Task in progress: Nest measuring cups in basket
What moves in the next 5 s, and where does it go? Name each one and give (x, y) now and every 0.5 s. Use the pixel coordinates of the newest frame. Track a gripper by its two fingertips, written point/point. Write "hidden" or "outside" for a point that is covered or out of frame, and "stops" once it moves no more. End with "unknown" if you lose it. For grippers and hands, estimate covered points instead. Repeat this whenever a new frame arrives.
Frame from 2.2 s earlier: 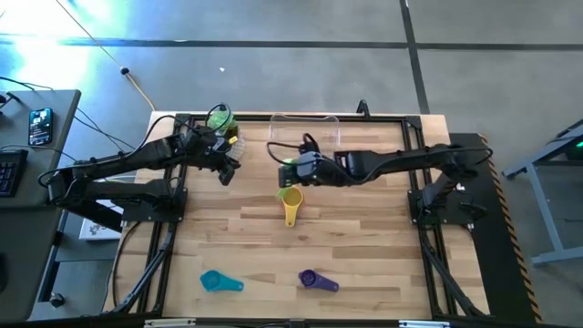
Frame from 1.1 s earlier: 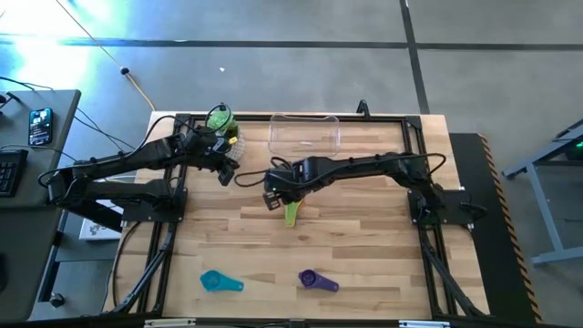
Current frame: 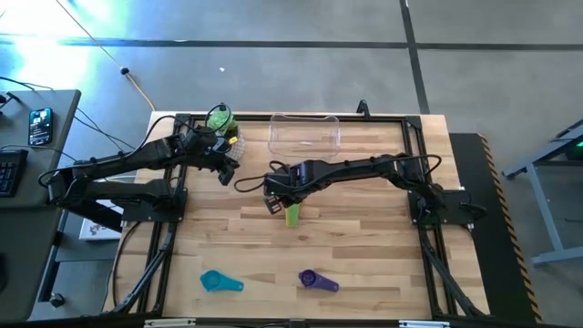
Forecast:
robot's left gripper: (237, 164)/(239, 166) (237, 164)/(239, 166) (237, 164)/(239, 166) (237, 164)/(239, 166) (236, 175)/(237, 177) (225, 198)/(225, 200) (216, 218)/(216, 221) (210, 242)/(209, 245) (206, 261)/(205, 265) (204, 268)/(204, 271) (206, 263)/(206, 266)
robot's right gripper: (286, 200)/(289, 198) (304, 206)/(306, 205) (304, 218)/(306, 218) (300, 221)/(302, 221) (298, 222)/(300, 221) (288, 222)/(290, 221) (287, 203)/(288, 201) (291, 190)/(293, 188) stops

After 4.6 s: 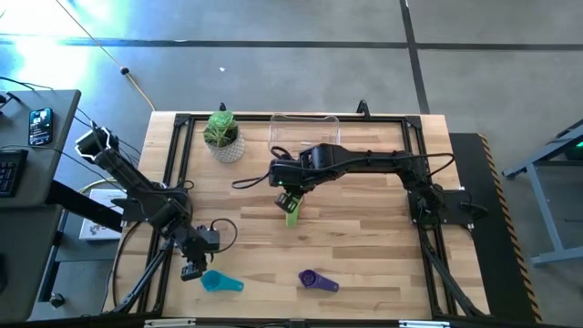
teal measuring cup: (220, 282) (220, 282) (220, 282) (220, 282) (221, 281) (235, 266) (246, 253) (246, 243) (247, 233) stops
robot's left gripper: (205, 267)/(205, 270) (204, 262)/(205, 265) (208, 268)/(209, 275) (210, 267)/(212, 273) (212, 269)/(213, 272) (223, 267)/(223, 267) (243, 241)/(243, 241) (249, 218)/(249, 218) stops

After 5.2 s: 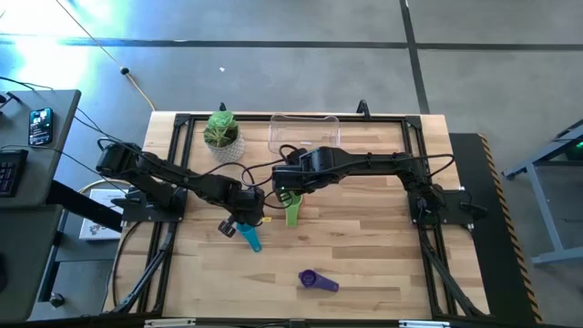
robot's left gripper: (252, 218)/(251, 219) (252, 216)/(249, 219) (236, 207)/(234, 211) (212, 197)/(211, 201) (201, 190)/(201, 195) (199, 188)/(199, 192) stops
robot's right gripper: (299, 184)/(302, 183) (299, 184)/(301, 183) (288, 180)/(290, 178) (258, 172)/(260, 170) (242, 170)/(244, 168) (236, 186)/(240, 181) (241, 210)/(244, 206) (248, 217)/(251, 213) (247, 219)/(250, 214) (249, 221)/(252, 218) (253, 220)/(253, 220)

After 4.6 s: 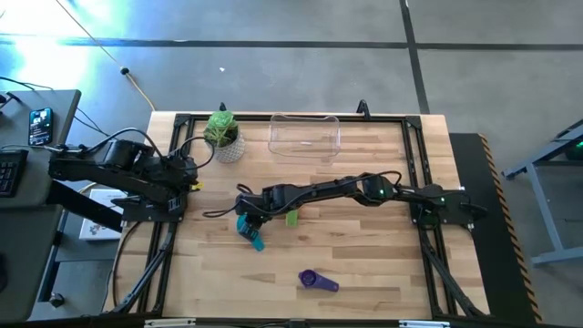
teal measuring cup: (249, 231) (251, 227) (252, 222) (278, 199) (303, 186) (303, 196) (292, 204) stops
robot's left gripper: (199, 185)/(199, 189) (199, 184)/(200, 188) (199, 182)/(200, 186) (208, 179)/(209, 183) (211, 170)/(213, 174) stops
robot's right gripper: (250, 221)/(252, 218) (254, 220)/(255, 220) (254, 207)/(254, 207) (278, 183)/(278, 183) (311, 165)/(311, 165) (309, 182)/(309, 182) (302, 193)/(302, 193) stops

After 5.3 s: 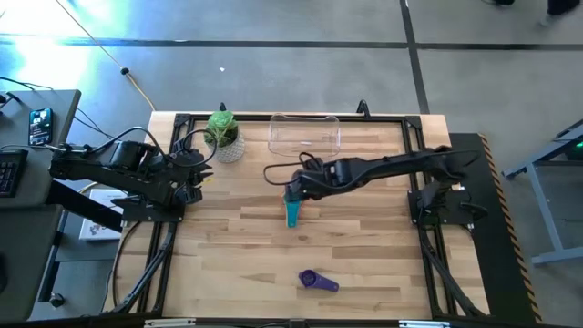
purple measuring cup: (318, 281) (318, 281) (318, 281) (318, 281) (318, 281) (318, 280) (314, 280) (299, 270) (283, 238) (291, 220) (292, 210)
robot's right gripper: (301, 192)/(305, 191) (305, 231)/(309, 228) (312, 254)/(315, 249) (304, 266)/(307, 257) (306, 272)/(307, 264) (310, 275)/(310, 267) (309, 273)/(309, 272) (293, 258)/(293, 258) (284, 225)/(284, 225) (297, 206)/(297, 206) (301, 196)/(301, 196)

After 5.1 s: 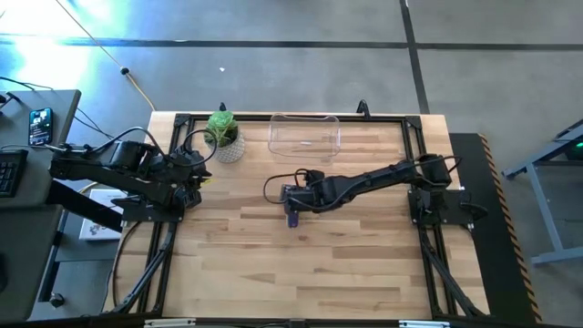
robot's right gripper: (300, 196)/(300, 196) (299, 197)/(299, 197) (299, 195)/(300, 195) (298, 194)/(300, 195) (296, 195)/(299, 195) (295, 194)/(301, 194) (270, 194)/(275, 194) (255, 196)/(259, 192) (256, 174)/(259, 169) (256, 202)/(261, 199) (270, 217)/(275, 214)

